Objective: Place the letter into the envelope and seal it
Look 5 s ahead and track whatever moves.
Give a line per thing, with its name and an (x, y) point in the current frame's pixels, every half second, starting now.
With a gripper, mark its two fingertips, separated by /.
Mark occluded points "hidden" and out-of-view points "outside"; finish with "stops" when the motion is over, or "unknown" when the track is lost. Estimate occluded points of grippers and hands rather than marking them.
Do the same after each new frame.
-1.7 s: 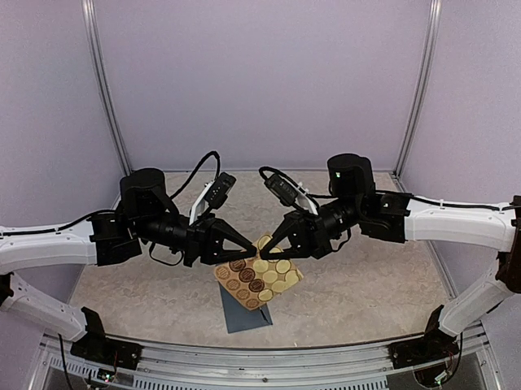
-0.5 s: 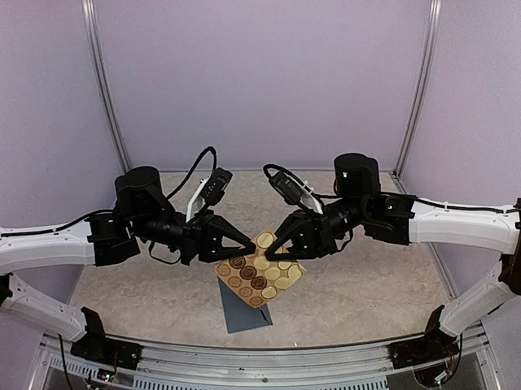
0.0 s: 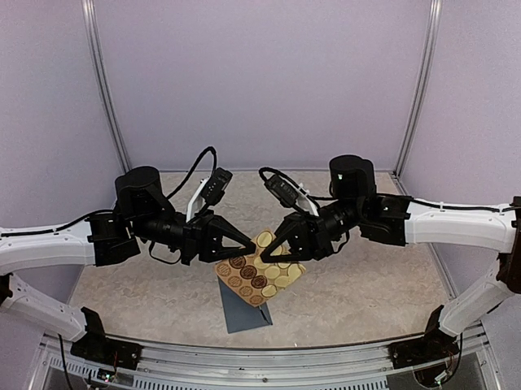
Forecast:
sheet of round stickers: (260, 271) (259, 272) (259, 273) (258, 274) (260, 257) (263, 249) (265, 250) (267, 253) stops
round tan seal sticker: (252, 252) (252, 253) (253, 254) (255, 255) (253, 238) (253, 230) (255, 231) (258, 233) stops
robot's left gripper: (255, 247)/(255, 248) (254, 245)/(254, 245) (255, 246)/(255, 247) (257, 254)/(257, 255) (257, 246)/(255, 251) (236, 204)/(243, 214) (251, 223)/(259, 229) (256, 227)/(262, 232) stops
robot's right gripper: (262, 258)/(261, 257) (262, 258)/(262, 257) (261, 257)/(261, 257) (260, 258)/(260, 258) (261, 253)/(261, 253) (263, 232)/(263, 232) (261, 236)/(261, 236) (261, 238)/(261, 238) stops

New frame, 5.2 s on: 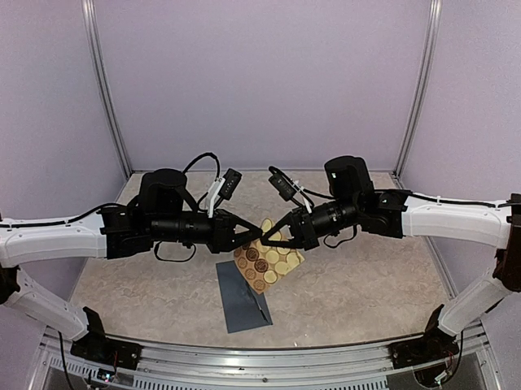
round tan seal sticker: (258, 236) (256, 240) (255, 233) (256, 234) (257, 240) (257, 244) (255, 243) (254, 242) stops
robot's left gripper: (257, 230)/(261, 233) (257, 233)/(264, 239) (240, 217)/(248, 227) (250, 232)/(256, 243) (253, 238)/(258, 249) (255, 242)/(259, 250) (256, 242)/(258, 249) (254, 237)/(257, 244) (251, 233)/(253, 239) (247, 229)/(251, 237) (250, 234)/(254, 242)

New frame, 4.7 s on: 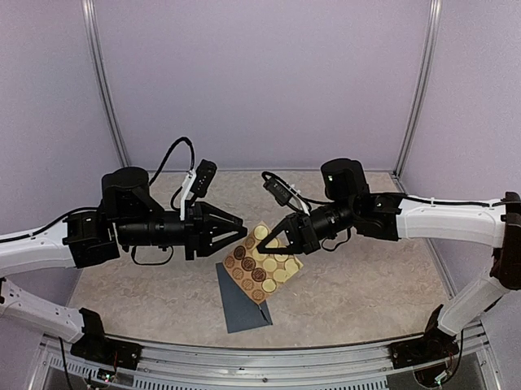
robot's left gripper: (242, 223)/(246, 231) (254, 242)/(258, 249) (255, 243)/(259, 249) (256, 245)/(258, 249) (254, 241)/(256, 245) (256, 244)/(256, 244) (248, 246)/(248, 247) (245, 232)/(250, 238) (253, 240)/(258, 246) (257, 244)/(258, 245) (255, 240)/(255, 240)

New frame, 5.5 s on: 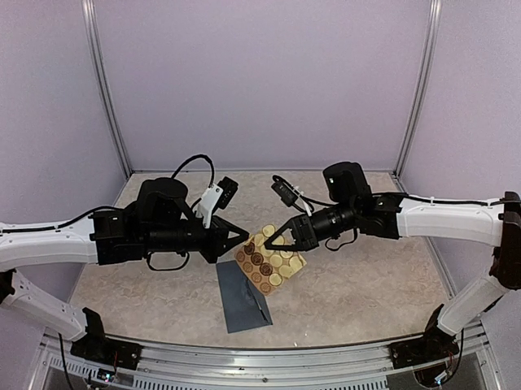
sheet of round stickers: (269, 260) (294, 263) (303, 275) stops
round tan seal sticker: (249, 239) (237, 232) (245, 245) (247, 250) (247, 249) (247, 248) (247, 246) (254, 240) (269, 270) (249, 280) (229, 290)
gray-blue envelope: (243, 295) (243, 295) (243, 295) (243, 295) (243, 295) (243, 295) (243, 295) (243, 295) (242, 295) (234, 302) (225, 309)
robot's left gripper: (247, 235)/(247, 235) (236, 229)/(236, 229) (243, 238)/(243, 238) (246, 245)/(246, 245) (247, 244)/(247, 244) (247, 241)/(247, 242) (247, 239)/(246, 240) (245, 233)/(255, 236) (257, 264)/(270, 268) (240, 271)/(254, 276) (212, 284)/(228, 284)
robot's right gripper: (267, 244)/(267, 244) (301, 243)/(307, 244) (310, 223)/(318, 220) (265, 241)/(256, 230) (254, 245)/(252, 243) (254, 247)/(251, 244) (252, 246)/(251, 246) (288, 218)/(288, 218) (300, 231)/(300, 231) (295, 239)/(295, 239) (288, 254)/(289, 253)

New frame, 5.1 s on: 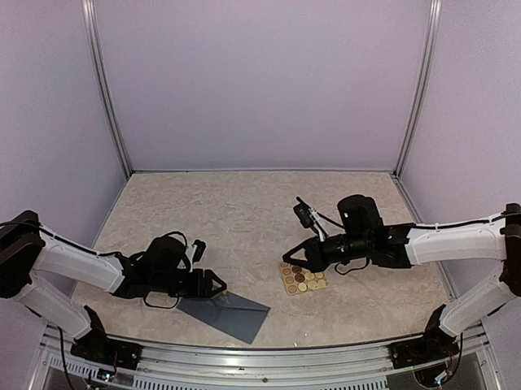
round tan seal sticker: (225, 292) (227, 290) (233, 280) (233, 280) (232, 276) (236, 273) (241, 279) (239, 285) (234, 296) (229, 309) (230, 310)
robot's left gripper: (210, 287)/(225, 286) (224, 278)/(228, 279) (233, 273)/(232, 275) (233, 272)/(232, 274) (233, 271)/(232, 276) (221, 263)/(227, 266) (214, 277)/(218, 278) (216, 290)/(219, 291) (215, 303)/(218, 303) stops
robot's right gripper: (284, 259)/(284, 259) (264, 268)/(265, 263) (246, 277)/(242, 271) (238, 281)/(236, 279) (234, 277)/(234, 277) (239, 273)/(239, 273) (246, 277)/(246, 277) (242, 284)/(242, 284) (232, 295)/(233, 294) (231, 309)/(231, 308) (232, 309)/(233, 309)

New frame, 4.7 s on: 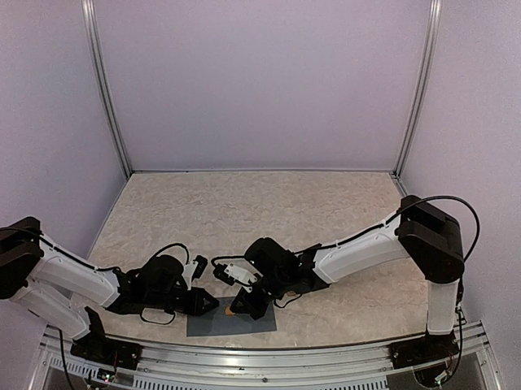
round tan seal sticker: (230, 310) (230, 309) (227, 304) (228, 308) (228, 312) (229, 316) (227, 320) stops
robot's right gripper: (232, 310)/(232, 310) (232, 307)/(232, 307) (230, 303)/(230, 303) (230, 308)/(230, 308) (229, 313)/(229, 313) (231, 319)/(231, 319) (228, 326)/(229, 321) (232, 333)/(235, 324) (221, 317)/(221, 317) (224, 319)/(224, 319) (222, 313)/(222, 313)

